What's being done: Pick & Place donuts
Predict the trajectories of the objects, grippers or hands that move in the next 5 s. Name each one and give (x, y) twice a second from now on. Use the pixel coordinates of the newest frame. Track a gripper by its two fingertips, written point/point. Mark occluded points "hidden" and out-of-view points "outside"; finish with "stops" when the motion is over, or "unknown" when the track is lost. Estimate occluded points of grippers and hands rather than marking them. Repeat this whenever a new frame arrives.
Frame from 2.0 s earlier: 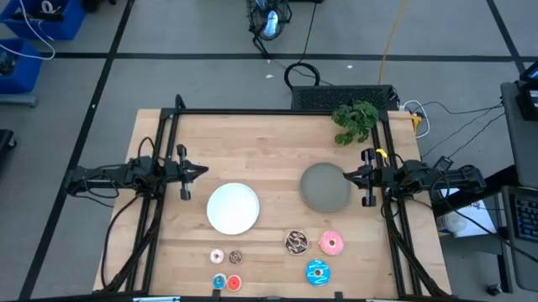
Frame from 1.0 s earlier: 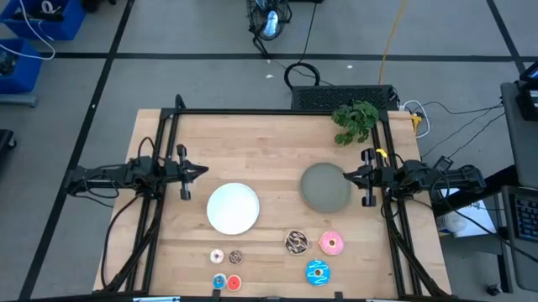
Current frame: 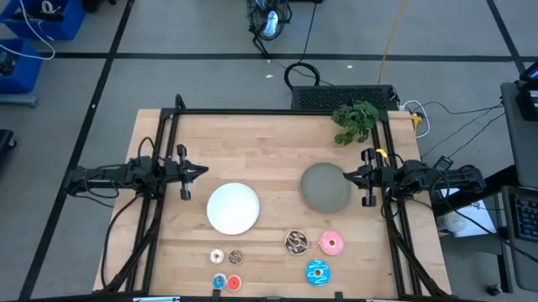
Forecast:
robot's left gripper: (209, 168)/(209, 169) (209, 165)/(209, 166) (204, 150)/(204, 150) (201, 145)/(202, 145) (200, 142)/(200, 143) (203, 146)/(204, 146) stops
robot's right gripper: (340, 178)/(340, 178) (340, 178)/(340, 178) (346, 167)/(346, 167) (339, 170)/(339, 170) (348, 211)/(348, 211) (338, 228)/(338, 228) (333, 244)/(331, 234) (330, 241)/(328, 231) (327, 244)/(324, 233) (329, 241)/(327, 230) (330, 240)/(328, 229)

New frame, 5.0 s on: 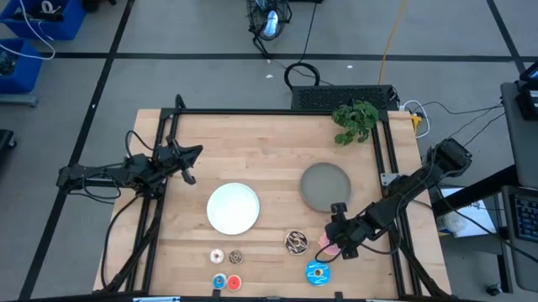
large pink donut: (331, 243) (331, 244) (331, 240) (331, 237) (336, 234) (340, 232) (343, 231) (335, 223) (325, 199) (323, 164) (326, 169)
robot's right gripper: (330, 240)/(328, 229) (329, 240)/(327, 229) (330, 236)/(329, 232) (327, 233)/(327, 231) (336, 228)/(336, 227) (339, 228)/(339, 227) (339, 227)/(339, 226) (338, 225)/(338, 224) (324, 192)/(324, 191) (317, 153)/(318, 152) (324, 167)/(324, 166)

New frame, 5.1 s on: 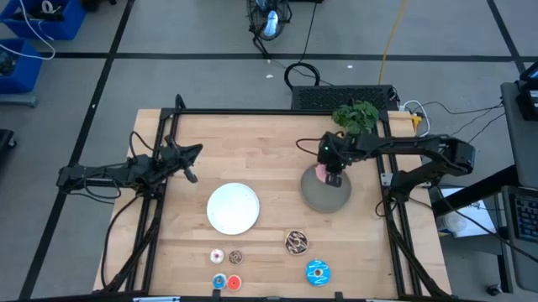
robot's right gripper: (325, 169)/(325, 168) (327, 174)/(328, 168) (324, 173)/(326, 159) (329, 171)/(331, 156) (319, 180)/(319, 165) (325, 195)/(325, 194) (316, 205)/(316, 205) (313, 210)/(313, 210) (293, 227)/(293, 227) (297, 235)/(297, 233) (295, 240)/(290, 225)

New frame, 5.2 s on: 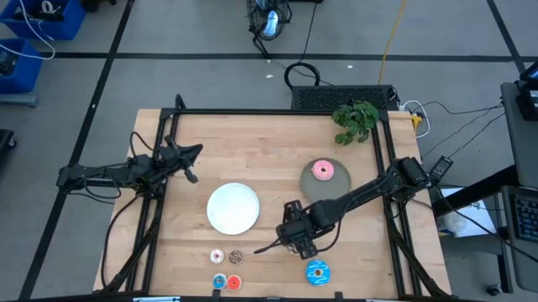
large chocolate striped donut: (296, 242) (296, 242) (296, 242) (298, 241) (302, 240) (314, 231) (322, 222) (325, 219) (330, 193) (334, 186) (337, 186)
robot's right gripper: (294, 241)/(289, 225) (293, 242)/(291, 227) (294, 242)/(292, 227) (298, 239)/(296, 227) (301, 233)/(301, 233) (310, 231)/(310, 230) (323, 216)/(323, 215) (325, 216)/(325, 214) (333, 187)/(334, 186) (339, 178)/(339, 177) (340, 183)/(341, 182)

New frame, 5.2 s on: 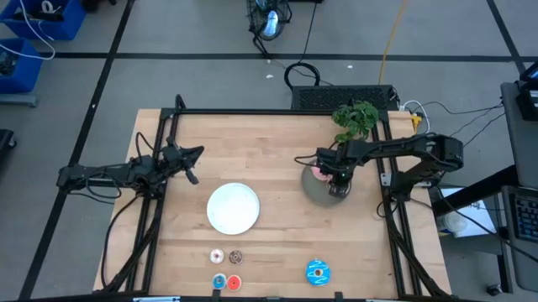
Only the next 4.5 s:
robot's right gripper: (339, 183)/(339, 181) (339, 187)/(342, 177) (337, 187)/(341, 173) (336, 188)/(340, 172) (336, 187)/(340, 171) (342, 188)/(343, 170) (339, 190)/(339, 172) (333, 209)/(333, 189) (328, 235)/(328, 231) (316, 243)/(316, 242)

